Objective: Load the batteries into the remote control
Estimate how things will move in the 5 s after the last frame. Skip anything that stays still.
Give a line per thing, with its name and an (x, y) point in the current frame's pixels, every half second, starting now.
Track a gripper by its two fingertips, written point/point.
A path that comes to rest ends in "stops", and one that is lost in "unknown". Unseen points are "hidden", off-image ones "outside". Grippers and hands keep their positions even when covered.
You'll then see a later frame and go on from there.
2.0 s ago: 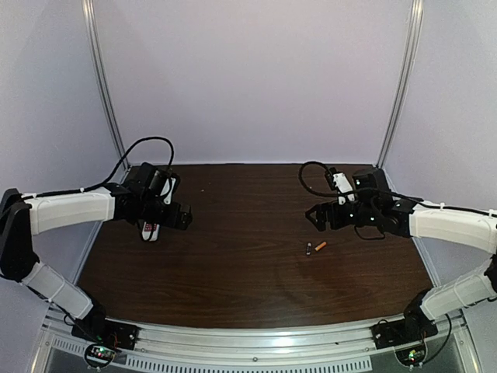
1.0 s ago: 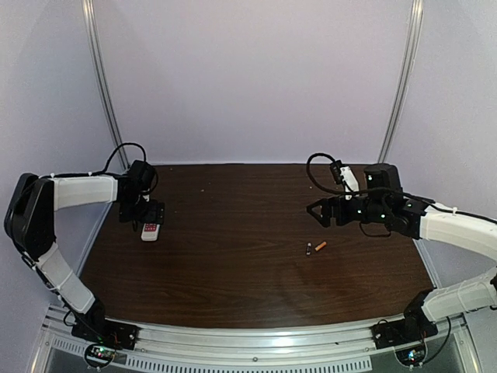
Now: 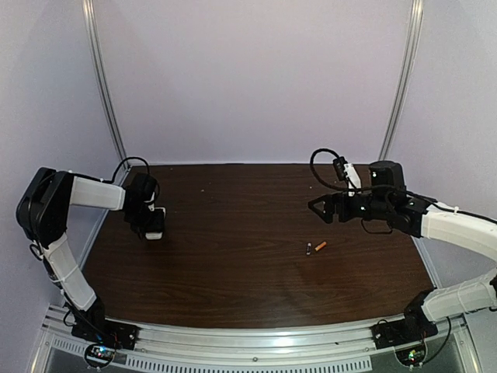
white remote control: (155, 224) (182, 226) (219, 229) (229, 270) (231, 284) (231, 285) (245, 250) (257, 224) (253, 231) (252, 232) (261, 216)
white battery cover: hidden hidden hidden hidden hidden (202, 292) (218, 256) (233, 230) (231, 237) hidden (241, 230)
robot's left gripper: (149, 229)/(163, 229) (177, 229)/(191, 231) (211, 229)/(217, 235) (224, 277)/(216, 285) (226, 292)/(213, 298) (225, 298)/(209, 301) (217, 231)/(213, 259) (208, 210)/(224, 248) (230, 218)/(241, 257) (239, 225)/(246, 248) (245, 214)/(258, 234)
robot's right gripper: (310, 205)/(330, 198) (316, 191)/(331, 185) (313, 208)/(319, 184) (279, 268)/(275, 226) (260, 292)/(256, 259) (251, 289)/(249, 283) (268, 246)/(268, 240) (274, 231)/(275, 229) (270, 235)/(271, 235) (269, 236)/(271, 236) (286, 184)/(293, 179)

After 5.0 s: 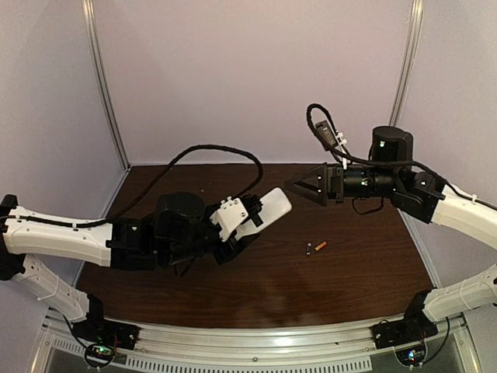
white remote control: (262, 214) (265, 203) (270, 198) (272, 198) (274, 197) (274, 196) (276, 195) (278, 194) (281, 190) stops
white battery cover: (241, 230) (249, 221) (253, 217) (257, 216) (258, 216) (257, 215) (259, 214) (260, 213) stops
robot's left gripper: (245, 214)/(258, 234) (252, 206)/(268, 222) (255, 204)/(272, 220) (249, 201)/(276, 224) (231, 203)/(247, 211) (253, 214)/(262, 216) (258, 212)/(262, 213) (259, 212)/(263, 214) (255, 211)/(263, 208) (264, 211)/(268, 205) (264, 207)/(266, 204)
robot's right gripper: (286, 184)/(293, 179) (280, 186)/(289, 187) (275, 189)/(279, 192) (278, 187)/(279, 188) (282, 183)/(283, 185) (282, 183)/(283, 184) (284, 181)/(284, 182) (286, 181)/(286, 182) (288, 179)/(288, 180) (290, 180)/(291, 181) (292, 179)/(293, 180)

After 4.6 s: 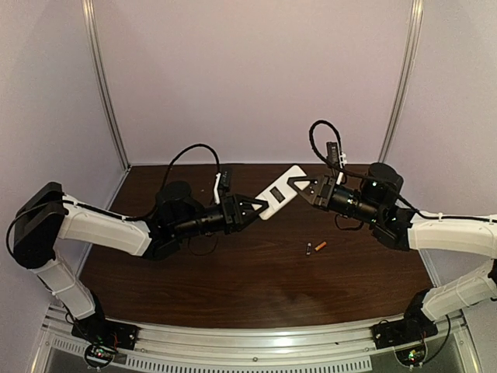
white remote control: (280, 192) (285, 191) (290, 189) (304, 187) (311, 192) (318, 196) (324, 195) (328, 199) (328, 212) (320, 226) (316, 227)
white battery cover: (262, 209) (261, 210) (260, 212) (254, 212) (245, 237) (237, 255) (233, 259) stops
robot's left gripper: (264, 209)/(267, 204) (263, 208)/(264, 206) (263, 209)/(263, 207) (256, 211)/(256, 210) (242, 244)/(243, 244) (238, 255)/(241, 254) (227, 257)/(237, 253) (216, 240)/(229, 239) (265, 216)/(274, 223) (298, 223)/(301, 230) (304, 232)/(306, 235)
robot's right gripper: (289, 181)/(290, 182) (294, 176)/(295, 177) (297, 175)/(298, 177) (312, 176)/(314, 177) (319, 182)/(321, 183) (326, 186)/(327, 187) (332, 184)/(334, 185) (337, 187)/(339, 188) (334, 205)/(335, 206) (325, 212)/(325, 213) (317, 216)/(317, 216)

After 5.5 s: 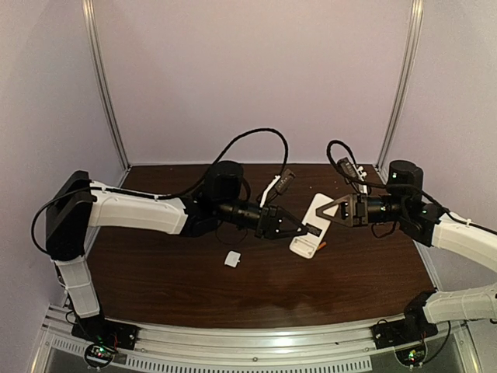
white remote control: (314, 226) (320, 221) (347, 207) (355, 210) (356, 212) (356, 214) (355, 216) (339, 230) (320, 246) (302, 262) (297, 264)
black battery: hidden (308, 249) (308, 249) (308, 249) hidden hidden hidden hidden hidden (294, 270) hidden
robot's left gripper: (306, 231)/(306, 232) (297, 221)/(300, 224) (292, 214)/(303, 219) (301, 237)/(311, 242) (301, 245)/(312, 251) (301, 244)/(311, 251) (296, 247)/(297, 247) (264, 248)/(265, 249) (270, 240)/(270, 241) (291, 272)/(291, 274) (298, 276)/(298, 278)
robot's right gripper: (317, 212)/(316, 212) (320, 210)/(321, 210) (355, 192)/(356, 193) (361, 200)/(363, 202) (361, 202)/(363, 203) (361, 204)/(363, 205) (360, 205)/(361, 207) (351, 218)/(353, 220) (323, 242)/(324, 244) (305, 249)/(306, 252) (297, 249)/(298, 253)

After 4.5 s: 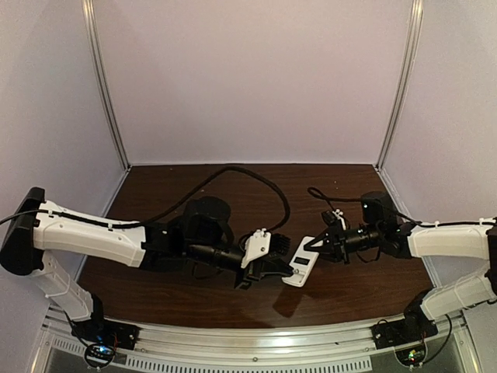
white remote control: (302, 262) (297, 264) (293, 265) (293, 264) (292, 262) (292, 261) (292, 260) (293, 260) (294, 260) (295, 258) (297, 256)
robot's left gripper: (291, 272)/(291, 274) (298, 276)/(298, 278) (296, 274)/(296, 276) (294, 276)/(294, 278) (289, 273)/(289, 275) (287, 272)/(287, 273) (286, 270)/(286, 272) (285, 270)/(285, 271) (284, 267)/(284, 269) stops
robot's right gripper: (305, 249)/(306, 252) (297, 249)/(298, 253) (295, 252)/(296, 255) (294, 249)/(295, 253) (294, 248)/(294, 252) (294, 247)/(294, 251) (295, 247)/(295, 251) (294, 248)/(295, 252) (296, 247)/(297, 250) stops

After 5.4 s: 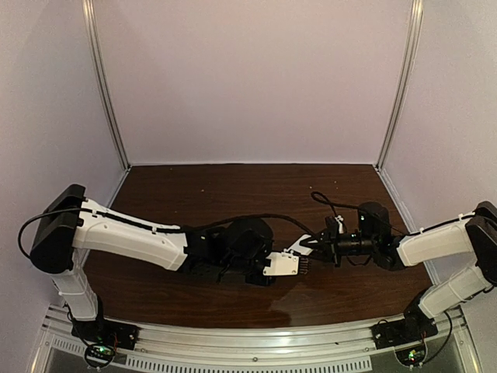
white remote control: (297, 256) (295, 257) (294, 259) (294, 258) (293, 260) (292, 259) (291, 258) (291, 260) stops
robot's left gripper: (283, 262)/(283, 263) (282, 261)/(282, 267) (283, 259)/(282, 268) (283, 258)/(282, 266) (284, 259)/(283, 269) (285, 261)/(284, 269) (286, 260)/(284, 269) (286, 261)/(284, 271) stops

